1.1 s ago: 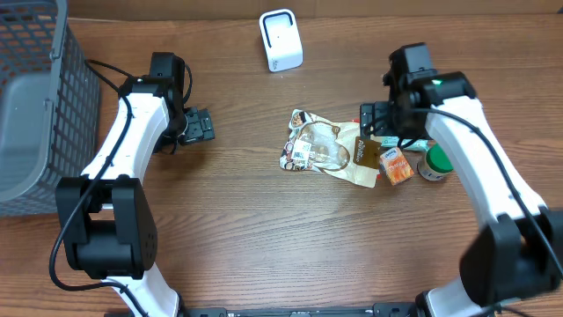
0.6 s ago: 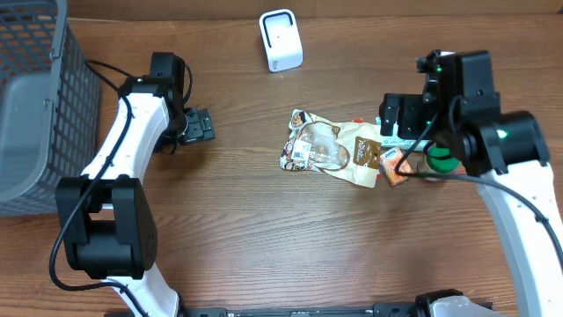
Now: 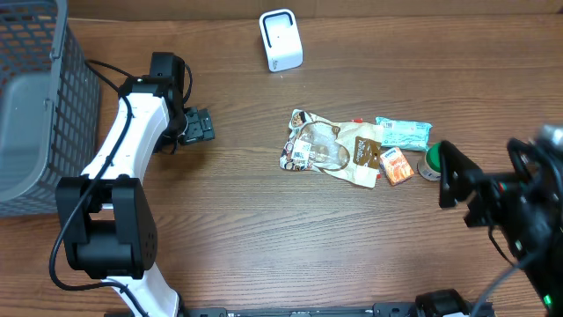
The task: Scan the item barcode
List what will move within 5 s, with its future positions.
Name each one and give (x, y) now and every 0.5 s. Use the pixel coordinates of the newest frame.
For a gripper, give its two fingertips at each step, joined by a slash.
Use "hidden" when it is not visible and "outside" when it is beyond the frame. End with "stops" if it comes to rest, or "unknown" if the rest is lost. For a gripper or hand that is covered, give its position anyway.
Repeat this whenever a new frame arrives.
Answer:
robot's left gripper: (165, 147)/(205, 137) (165, 147)/(205, 137) (165, 147)/(205, 137) (165, 147)/(205, 137) (165, 147)/(205, 137) (165, 147)/(205, 137) (165, 147)/(205, 137) (165, 147)/(205, 137) (176, 125)/(221, 118) (114, 144)/(177, 139) (93, 235)/(152, 224)
robot's right gripper: (445, 147)/(509, 143) (472, 171)/(543, 170) (474, 247)/(544, 248) (467, 197)/(532, 193) (413, 177)/(467, 162) (390, 178)/(437, 167) (382, 185)/(426, 175) stops

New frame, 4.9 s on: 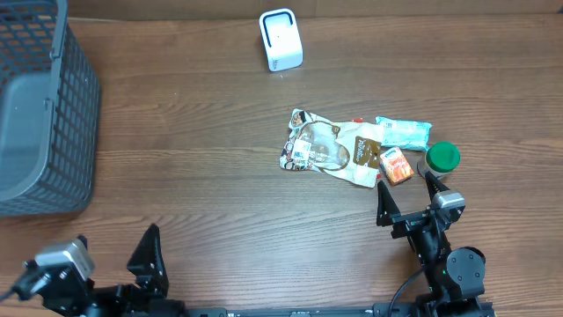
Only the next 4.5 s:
robot's left gripper: (90, 233)/(151, 223) (90, 192)/(149, 193) (121, 170)/(174, 176) (151, 179)/(195, 178) (154, 186)/(199, 185) stops

